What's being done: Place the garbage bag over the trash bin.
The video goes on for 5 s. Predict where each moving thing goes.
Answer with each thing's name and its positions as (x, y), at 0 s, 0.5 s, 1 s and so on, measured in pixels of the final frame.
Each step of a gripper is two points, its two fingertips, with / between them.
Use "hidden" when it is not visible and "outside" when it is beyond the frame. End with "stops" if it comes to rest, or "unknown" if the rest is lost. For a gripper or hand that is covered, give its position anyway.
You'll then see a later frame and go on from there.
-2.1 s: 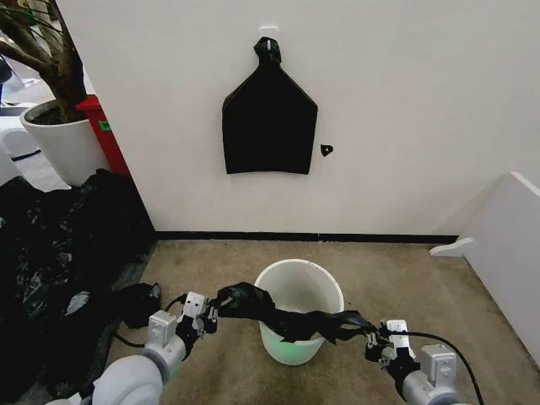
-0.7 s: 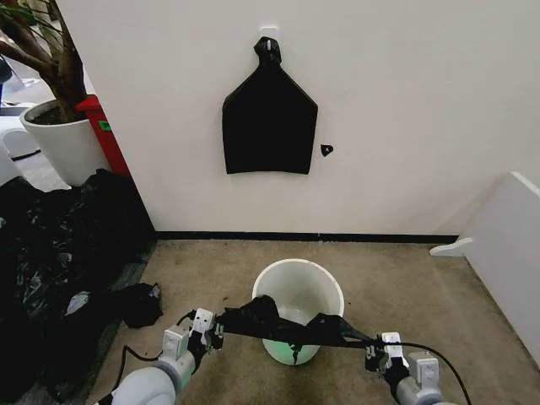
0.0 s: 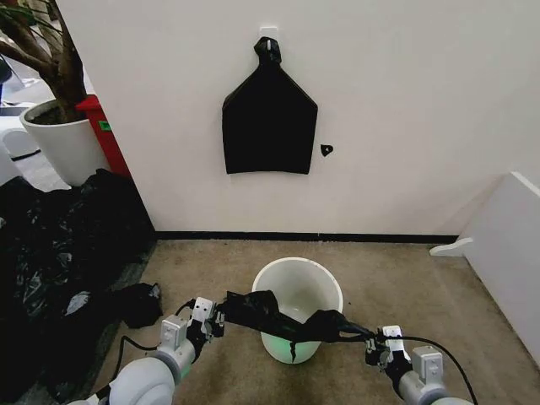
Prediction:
robot's left gripper: (226, 303)/(226, 303) (227, 305)/(227, 305) (237, 307)/(237, 307) (224, 304)/(235, 308) (208, 303)/(234, 315) (206, 303)/(231, 323) (202, 291)/(225, 315) (209, 287)/(226, 317) (218, 292)/(231, 329) (186, 252)/(211, 276) (159, 229)/(198, 240)
robot's right gripper: (364, 329)/(363, 329) (358, 331)/(358, 331) (353, 332)/(353, 332) (360, 336)/(346, 338) (372, 339)/(342, 344) (372, 338)/(341, 343) (370, 337)/(339, 342) (368, 334)/(335, 338) (367, 334)/(334, 338) (379, 311)/(343, 310) (419, 262)/(380, 262)

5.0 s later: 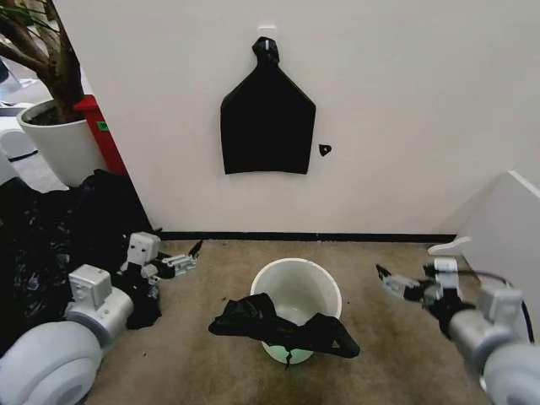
black garbage bag: (285, 327) (285, 327) (285, 327) (285, 327) (285, 327) (280, 318) (277, 296) (276, 271) (274, 274) (272, 277) (270, 279)
pale green trash bin: (297, 309) (297, 309) (297, 309) (297, 309) (297, 309) (293, 304) (299, 287) (302, 277) (299, 284) (296, 290) (294, 294)
robot's left gripper: (159, 229)/(198, 240) (123, 232)/(166, 243) (108, 243)/(153, 252) (99, 253)/(145, 261) (99, 249)/(145, 256) (99, 250)/(145, 257) (106, 251)/(151, 258) (110, 243)/(155, 250) (114, 241)/(158, 248) (114, 244)/(158, 251) (112, 249)/(157, 255)
robot's right gripper: (419, 262)/(380, 262) (377, 227)/(350, 232) (333, 246)/(310, 253) (323, 260)/(304, 264) (321, 269)/(309, 272) (315, 272)/(315, 272) (327, 260)/(326, 260) (337, 252)/(337, 252) (340, 278)/(340, 277) (332, 287)/(332, 287) (328, 294)/(328, 294)

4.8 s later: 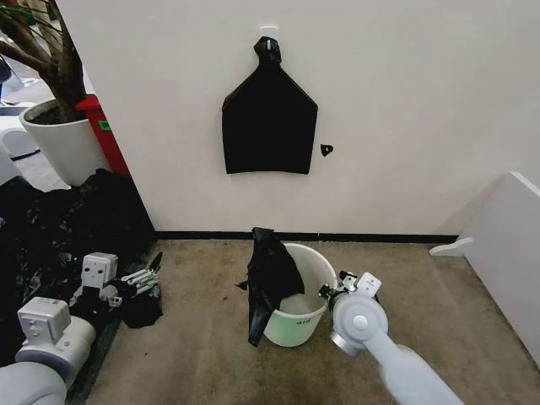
robot's left gripper: (113, 247)/(157, 253) (112, 252)/(157, 259) (114, 255)/(159, 262) (112, 254)/(157, 261) (102, 257)/(148, 264) (97, 256)/(144, 262) (100, 250)/(146, 257) (100, 246)/(147, 253) (101, 247)/(147, 254) (107, 247)/(153, 255) (126, 248)/(168, 257)
robot's right gripper: (329, 291)/(329, 291) (327, 299)/(327, 299) (331, 299)/(320, 291) (345, 271)/(316, 261) (287, 262)/(257, 259) (272, 265)/(244, 262) (262, 270)/(244, 268) (255, 270)/(255, 270) (259, 266)/(259, 266) (270, 269)/(270, 269) (273, 264)/(273, 264)

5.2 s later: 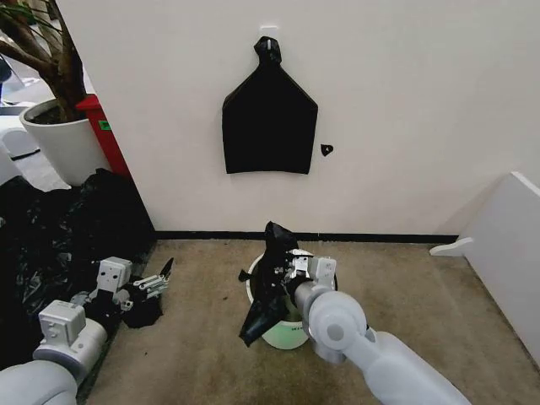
black garbage bag: (275, 283) (267, 285) (263, 285) (260, 286) (260, 286) (261, 285) (263, 286) (264, 286) (266, 286) (269, 286) (272, 287)
robot's left gripper: (127, 249)/(169, 259) (165, 273)/(199, 287) (181, 271)/(213, 284) (202, 270)/(231, 281) (216, 268)/(245, 279) (223, 267)/(251, 278) (227, 264)/(255, 274) (229, 267)/(256, 278) (237, 276)/(252, 280) (249, 283)/(251, 284) (251, 283)/(253, 283)
robot's right gripper: (275, 264)/(274, 264) (255, 262)/(254, 262) (244, 260)/(243, 260) (246, 266)/(246, 266) (244, 265)/(244, 265) (247, 264)/(247, 264) (248, 262)/(248, 262) (252, 263)/(252, 263) (255, 263)/(255, 263) (262, 264)/(262, 264) (271, 264)/(270, 264)

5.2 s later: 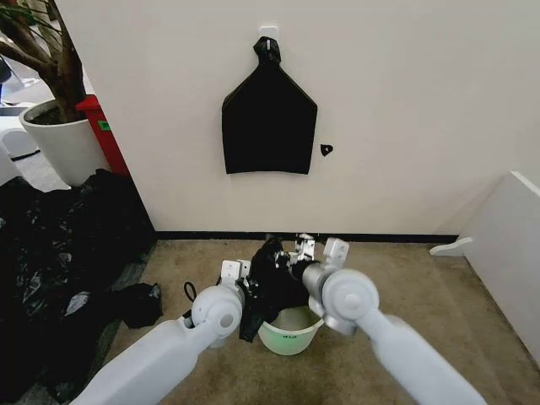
robot's right gripper: (274, 252)/(274, 251) (273, 257)/(259, 248) (272, 263)/(248, 248) (269, 263)/(257, 256) (264, 260)/(264, 260) (286, 267)/(286, 267) (268, 257)/(266, 256) (268, 261)/(254, 253) (262, 261)/(261, 260) (276, 270)/(276, 270) (292, 270)/(292, 270)

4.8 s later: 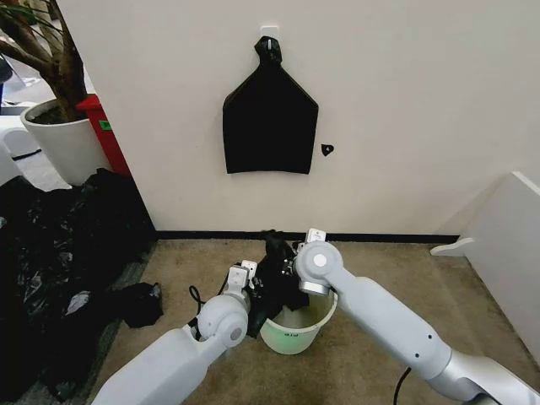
black garbage bag: (276, 283) (273, 285) (272, 284) (271, 284) (268, 284) (265, 284) (264, 284) (265, 282) (264, 281) (261, 279) (259, 277)
robot's left gripper: (255, 280)/(257, 280) (251, 275)/(253, 276) (244, 272)/(261, 276) (231, 269)/(260, 276) (218, 264)/(248, 269) (188, 264)/(220, 268) (170, 260)/(203, 264) (170, 259)/(203, 262) (185, 263)/(216, 267) (194, 257)/(225, 262) (220, 255)/(249, 262)
robot's right gripper: (286, 271)/(286, 271) (280, 257)/(278, 256) (292, 263)/(273, 255) (299, 263)/(275, 253) (294, 260)/(270, 251) (279, 269)/(254, 261) (271, 278)/(251, 273) (270, 279)/(262, 278) (270, 271)/(270, 271) (255, 265)/(255, 265) (256, 270)/(256, 270)

